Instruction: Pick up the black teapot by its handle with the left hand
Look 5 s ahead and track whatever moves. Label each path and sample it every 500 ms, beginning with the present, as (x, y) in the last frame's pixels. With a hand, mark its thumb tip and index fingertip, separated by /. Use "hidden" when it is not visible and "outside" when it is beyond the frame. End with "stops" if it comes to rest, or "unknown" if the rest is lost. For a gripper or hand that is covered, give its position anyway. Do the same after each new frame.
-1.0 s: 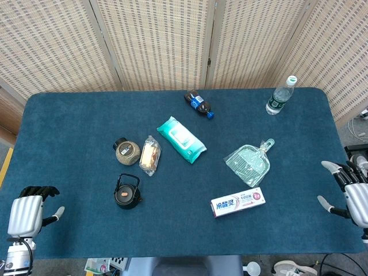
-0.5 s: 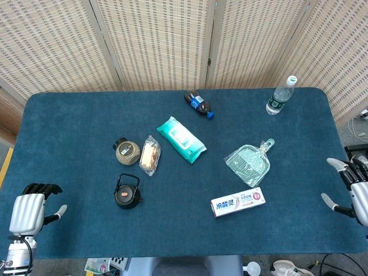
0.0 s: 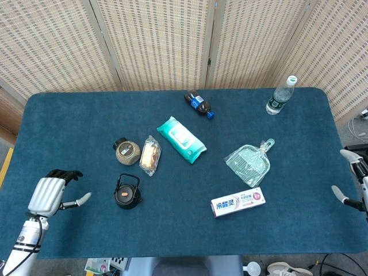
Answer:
left robot hand: (91, 193)/(83, 175) (108, 177)/(103, 164) (120, 176)/(115, 166) (132, 181)/(127, 172) (135, 188)/(130, 177) (126, 199)/(120, 186) (126, 212)/(117, 197) (132, 219)/(123, 202) (136, 223)/(127, 207) (140, 225)/(130, 208) (140, 227)/(130, 210)
right robot hand: (332, 186)/(340, 151) (337, 188)/(345, 152) (341, 191)/(351, 156) (344, 193)/(355, 158) (343, 194)/(354, 159) (339, 193)/(349, 157) (341, 188)/(352, 153) (344, 187)/(356, 152) (345, 189)/(357, 154) (347, 191)/(359, 156) (347, 192)/(359, 157)

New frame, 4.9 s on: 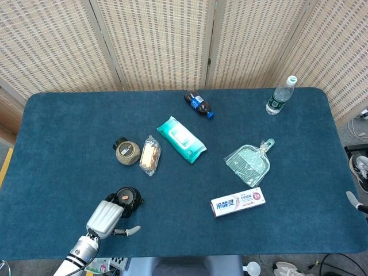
black teapot: (128, 201) (127, 201) (127, 202) (127, 203) (127, 203) (124, 205) (120, 198) (119, 191) (122, 188) (126, 185) (126, 182)
left robot hand: (140, 227)/(130, 210) (137, 228)/(127, 212) (137, 229)/(126, 213) (138, 228)/(127, 213) (142, 208)/(129, 200) (143, 199)/(129, 197) (140, 191)/(126, 190) (138, 182)/(125, 183) (139, 177)/(128, 180) (142, 179)/(132, 180) (143, 178)/(135, 179)
right robot hand: (347, 192)/(359, 157) (347, 192)/(360, 157) (349, 192)/(362, 158) (351, 193)/(365, 158) (352, 193)/(366, 159) (355, 193)/(367, 161) (356, 194)/(367, 162) (357, 195)/(367, 164) (360, 196)/(367, 166) (362, 198)/(367, 168) (363, 198)/(367, 169)

